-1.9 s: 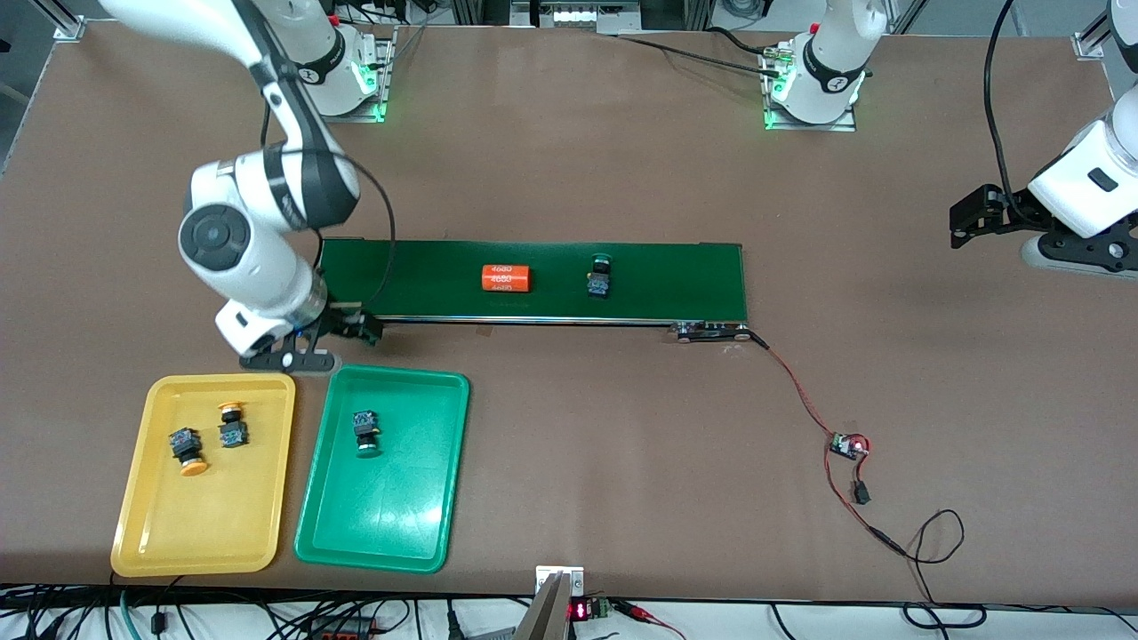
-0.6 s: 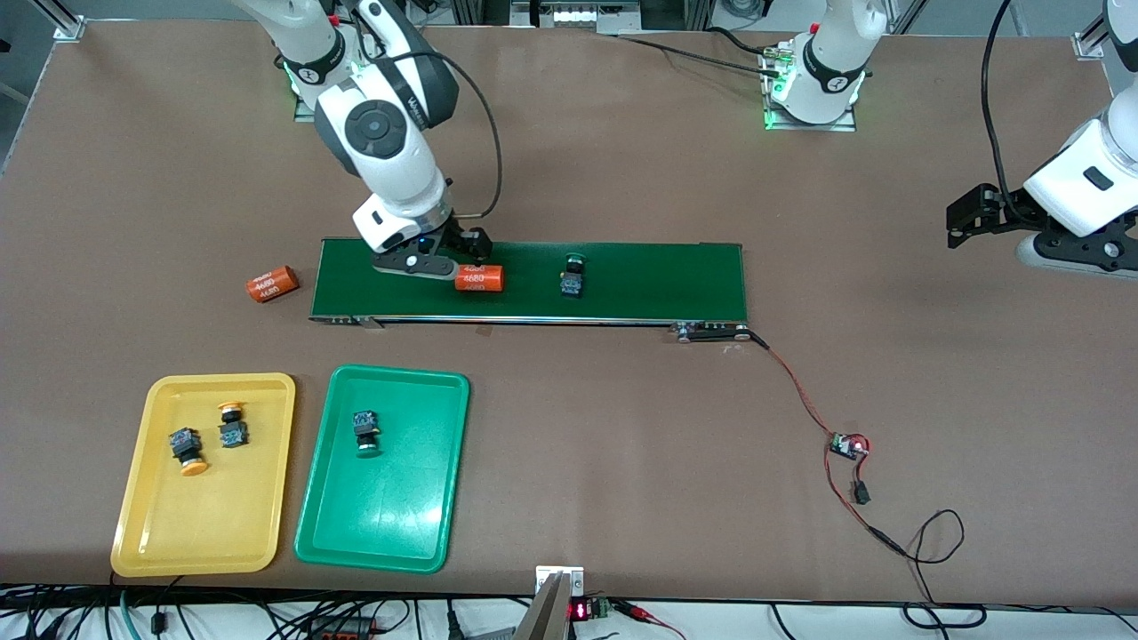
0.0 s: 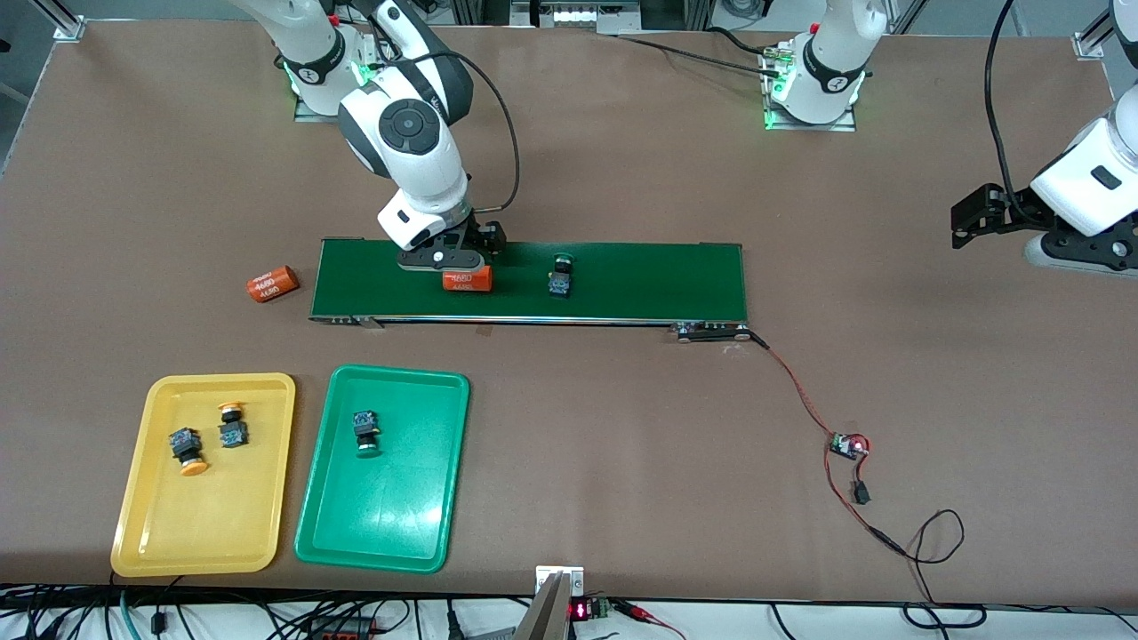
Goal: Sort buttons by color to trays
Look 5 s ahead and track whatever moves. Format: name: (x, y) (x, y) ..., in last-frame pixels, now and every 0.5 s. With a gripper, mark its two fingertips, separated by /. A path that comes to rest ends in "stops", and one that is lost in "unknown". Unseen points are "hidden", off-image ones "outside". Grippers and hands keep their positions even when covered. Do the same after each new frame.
black push button with green cap: (560, 276) (550, 276) (540, 276) (531, 276) (525, 276) hidden hidden hidden hidden hidden hidden
orange cylinder: (466, 277) (458, 279) (448, 279) (438, 279) (427, 277) (417, 277) (406, 276) (396, 275) (387, 275) (378, 274) hidden
robot's right gripper: (439, 256)/(488, 258) (442, 259)/(492, 261) (443, 260)/(492, 262) (443, 260)/(492, 262) (443, 261)/(492, 263) (453, 272)/(502, 273) (457, 276)/(505, 276) (460, 277)/(505, 277) (474, 280)/(493, 280) (444, 315)/(466, 316) (397, 408)/(419, 408)

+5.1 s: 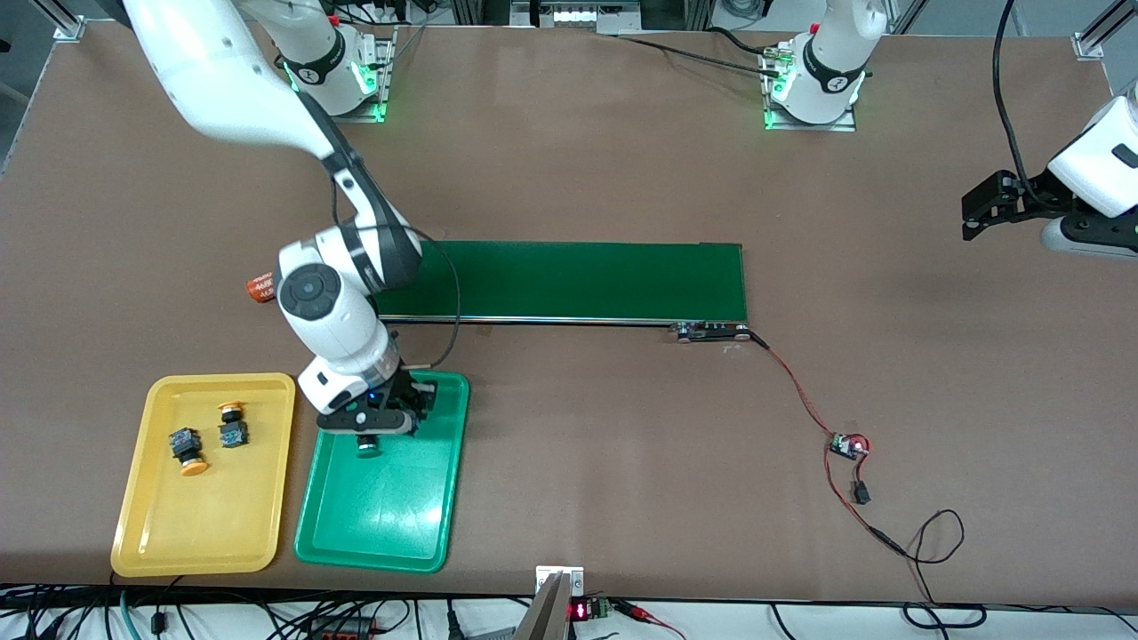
orange cylinder: hidden (354, 274) hidden (335, 274) (326, 274) (312, 278) (292, 298) (272, 318) (263, 336) (258, 349) (256, 355)
orange cylinder: (272, 283) (272, 283) (272, 283) (272, 283) (272, 283) (269, 278) (254, 259) (239, 240) (218, 214) (199, 189) (187, 170)
robot's left gripper: (967, 234)/(1048, 243) (950, 237)/(1029, 248) (928, 255)/(1002, 267) (931, 260)/(1006, 272) (932, 261)/(1007, 273) (938, 262)/(1013, 273) (958, 263)/(1035, 272) stops
robot's right gripper: (401, 418)/(423, 418) (400, 440)/(423, 439) (362, 436)/(413, 436) (257, 362)/(319, 363) (108, 283)/(179, 282) (96, 239)/(165, 241) (116, 236)/(186, 238) stops

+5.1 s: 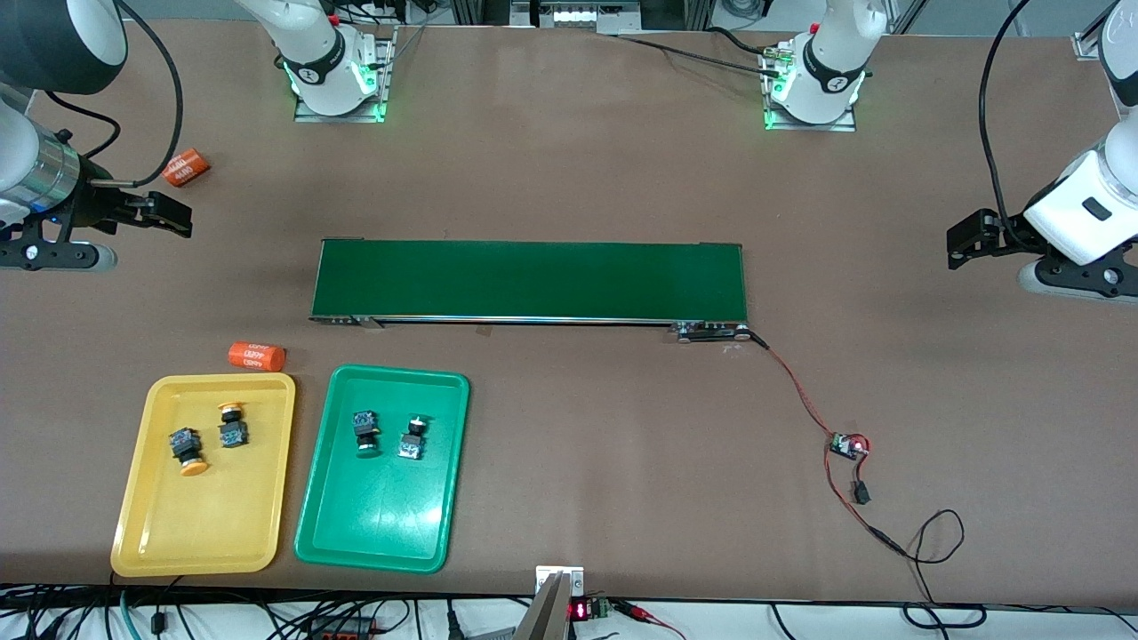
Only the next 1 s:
robot's right gripper: (117, 229)/(186, 232) (134, 232)/(199, 234) (160, 236)/(225, 234)

